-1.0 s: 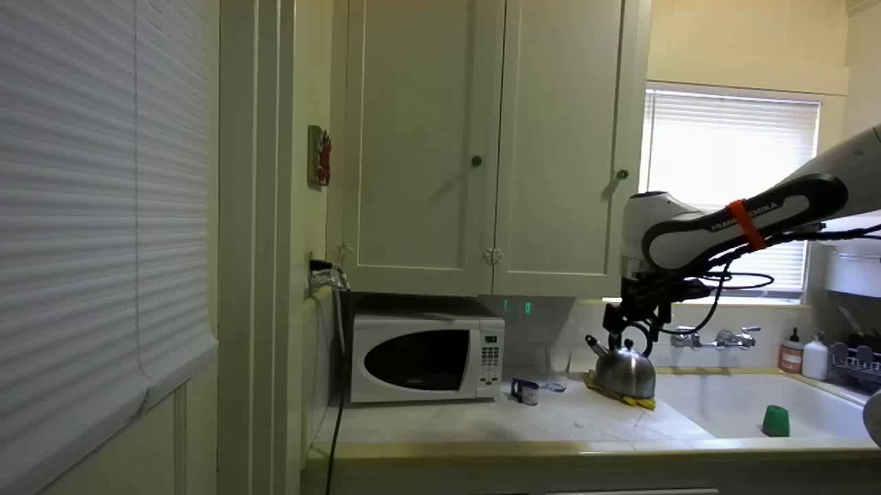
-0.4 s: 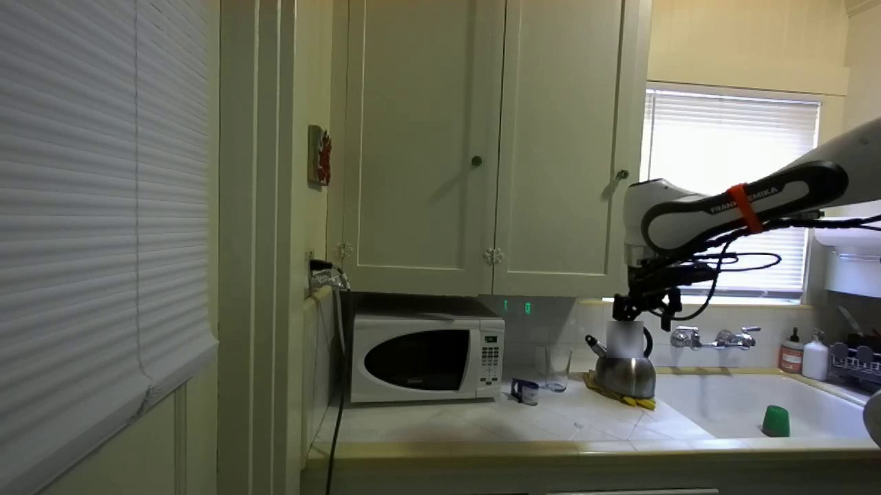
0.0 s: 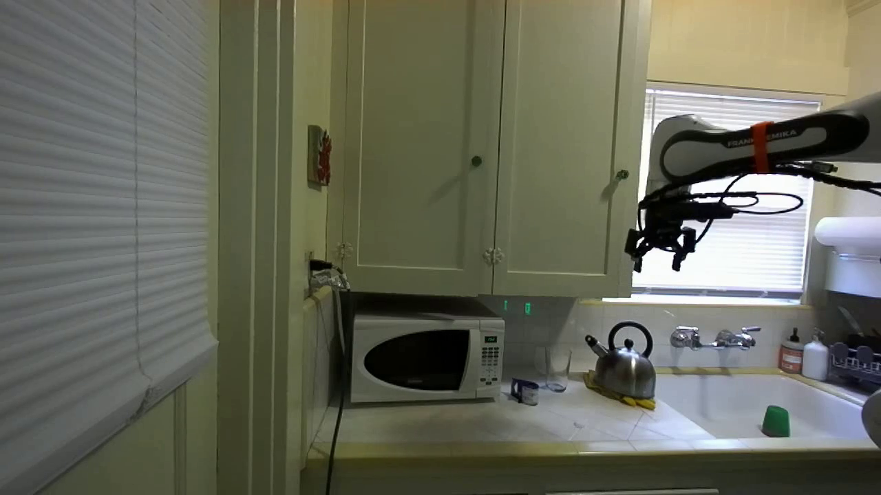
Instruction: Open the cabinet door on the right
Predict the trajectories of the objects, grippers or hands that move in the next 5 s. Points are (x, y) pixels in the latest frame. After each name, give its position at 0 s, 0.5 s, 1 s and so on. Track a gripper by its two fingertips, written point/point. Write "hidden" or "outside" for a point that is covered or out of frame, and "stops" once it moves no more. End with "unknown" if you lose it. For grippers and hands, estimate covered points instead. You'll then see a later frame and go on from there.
gripper: (674, 272)/(639, 275) (671, 211)/(636, 208) (668, 204)/(634, 201) (658, 185)/(626, 181) (645, 174)/(617, 171) (634, 175)/(617, 173) (629, 175)/(617, 174) (630, 175)/(619, 174) (645, 170)/(633, 169) (656, 163)/(632, 160) (669, 155)/(632, 147)

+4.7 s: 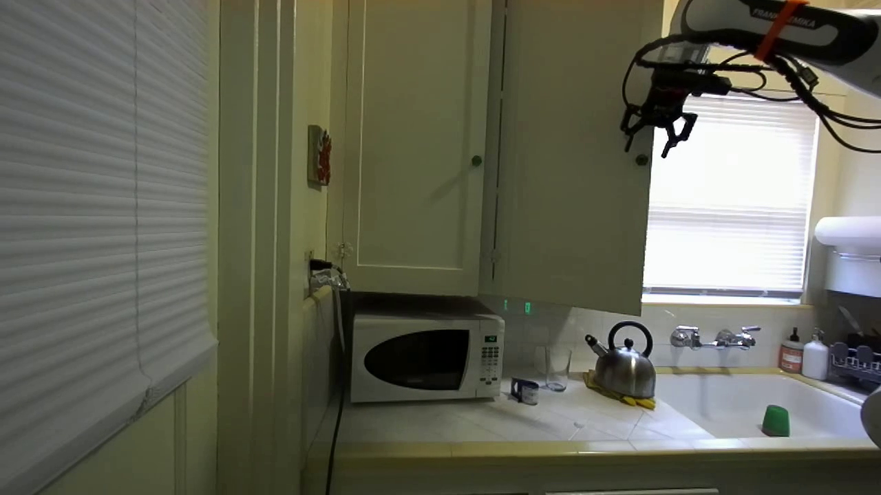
cream cabinet door with knob: (577, 153) (577, 153) (577, 153) (577, 153) (577, 153) (577, 153) (576, 153) (573, 154) (564, 156) (555, 157) (547, 157)
gripper: (662, 159)/(628, 153) (684, 155)/(649, 146) (724, 153)/(698, 146) (700, 172)/(679, 166) (650, 180)/(647, 178) (644, 181)/(644, 181) (635, 178)/(635, 178) (623, 168)/(623, 168) (612, 152)/(612, 152) (592, 149)/(592, 149) (565, 148)/(565, 148)

